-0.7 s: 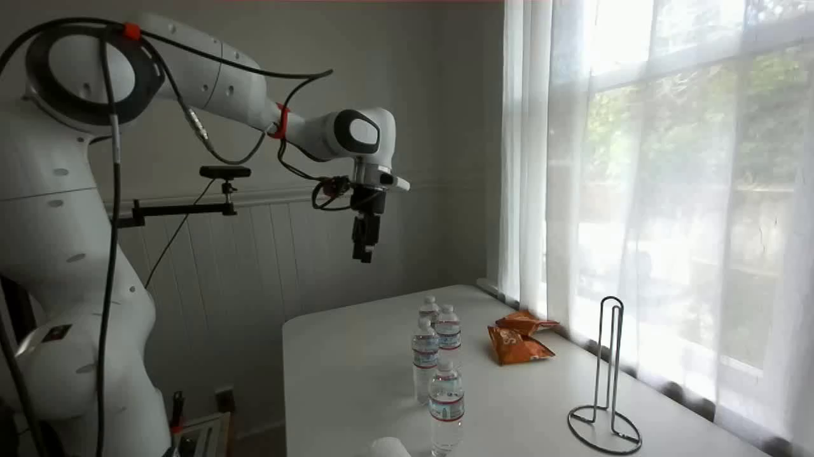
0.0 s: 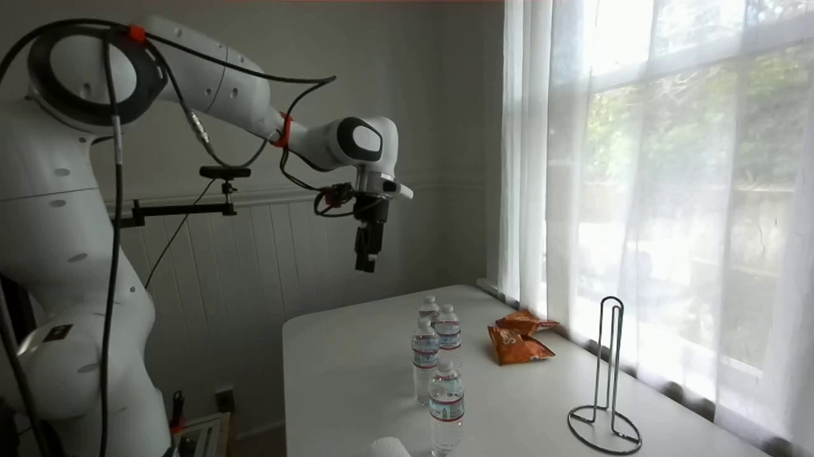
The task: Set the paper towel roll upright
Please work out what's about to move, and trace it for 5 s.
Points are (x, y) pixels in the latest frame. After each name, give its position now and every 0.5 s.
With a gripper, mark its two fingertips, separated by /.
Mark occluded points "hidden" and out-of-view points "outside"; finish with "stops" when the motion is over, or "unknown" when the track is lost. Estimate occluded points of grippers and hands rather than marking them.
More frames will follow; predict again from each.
gripper: (370, 272)/(362, 271) (379, 309)/(371, 311) (373, 357)/(369, 356) (371, 383)/(368, 378) (384, 390)/(376, 395) (371, 419)/(365, 429) (372, 435)/(368, 446) (377, 446)/outside (384, 454)/outside outside outside

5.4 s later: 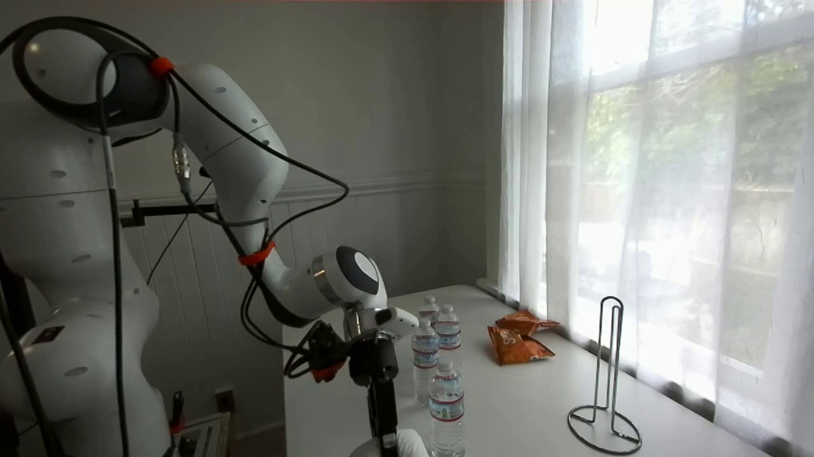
white paper towel roll: (392, 447) (386, 432) (380, 417) (376, 406) (373, 397) stops
gripper: outside (386, 440)/(384, 441) (376, 398)/(375, 396) (369, 363)/(370, 358) (362, 343)/(363, 336) (363, 351)/(363, 342) (360, 372)/(361, 355) (356, 392)/(359, 357) (362, 378)/(361, 346) (368, 345)/(369, 319) (346, 294)/(354, 277)

